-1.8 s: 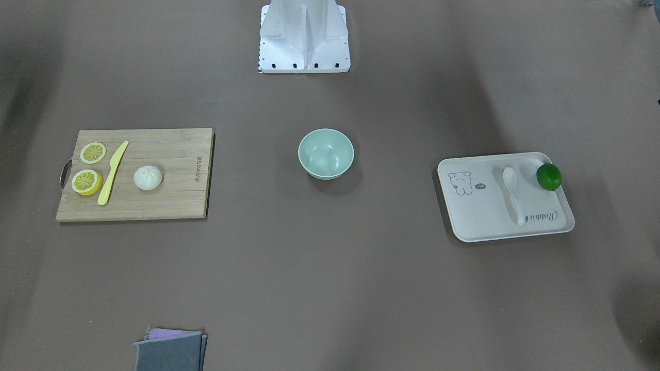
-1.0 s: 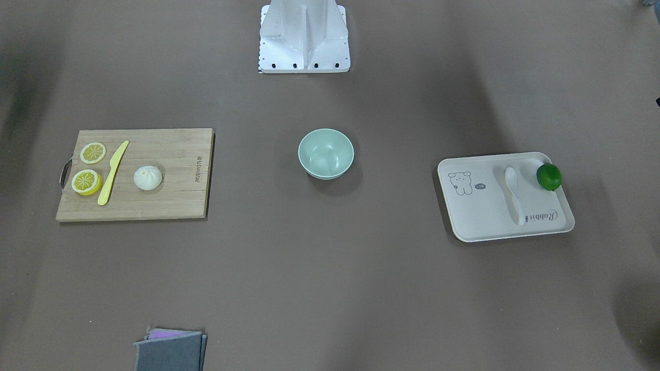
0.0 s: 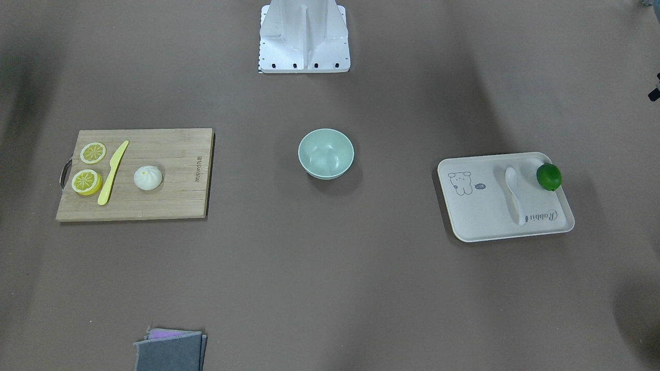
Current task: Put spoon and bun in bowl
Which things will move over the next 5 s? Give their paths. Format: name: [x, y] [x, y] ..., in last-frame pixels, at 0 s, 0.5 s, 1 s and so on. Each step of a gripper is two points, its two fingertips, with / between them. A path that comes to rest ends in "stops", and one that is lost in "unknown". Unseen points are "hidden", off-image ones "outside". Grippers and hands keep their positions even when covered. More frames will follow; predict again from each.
white spoon: [514, 194] [514, 194] [514, 194] [514, 194] [514, 194] [514, 194] [508, 193] [502, 191] [460, 195] [397, 183] [337, 169]
robot's left gripper: outside/[647, 97] outside/[647, 95] outside/[644, 98] [635, 147]/[604, 142] [562, 178]/[534, 176] [532, 203]/[507, 202] [527, 204]/[512, 203] [515, 202]/[513, 202] [458, 201]/[456, 200] [372, 188]/[370, 188] [337, 172]/[335, 172]
robot's right gripper: outside outside outside [23, 154]/outside [106, 167]/[69, 175] [133, 164]/[97, 172] [141, 164]/[106, 173] [143, 163]/[107, 172] [148, 164]/[112, 174] [159, 169]/[125, 177] [163, 173]/[131, 181]

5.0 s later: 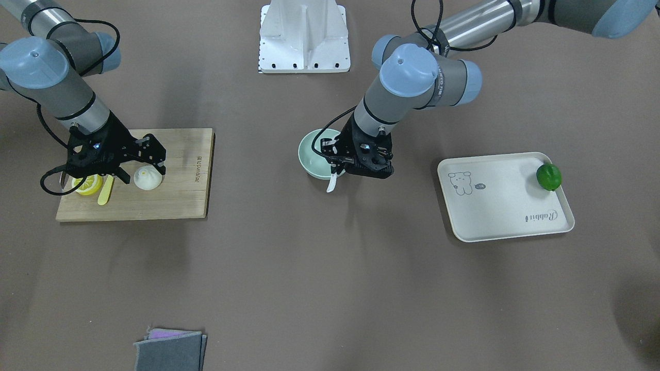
white bun: [147, 177] [151, 177] [154, 176] [177, 173] [222, 167] [260, 161] [293, 156] [326, 150] stops
robot's left gripper: [336, 172]/[334, 172] [338, 171]/[320, 168] [345, 170]/[314, 166] [356, 171]/[324, 167] [475, 166]/[440, 156] [548, 167]/[514, 154] [565, 165]/[530, 152] [654, 157]/[614, 143] outside outside outside
robot's right gripper: [163, 173]/[131, 181] [163, 177]/[132, 184] [159, 178]/[147, 181] [168, 177]/[165, 178] [247, 165]/[243, 166] [320, 135]/[317, 135] [338, 140]/[310, 143] [252, 155]/[214, 161] [102, 169]/[58, 180] outside outside

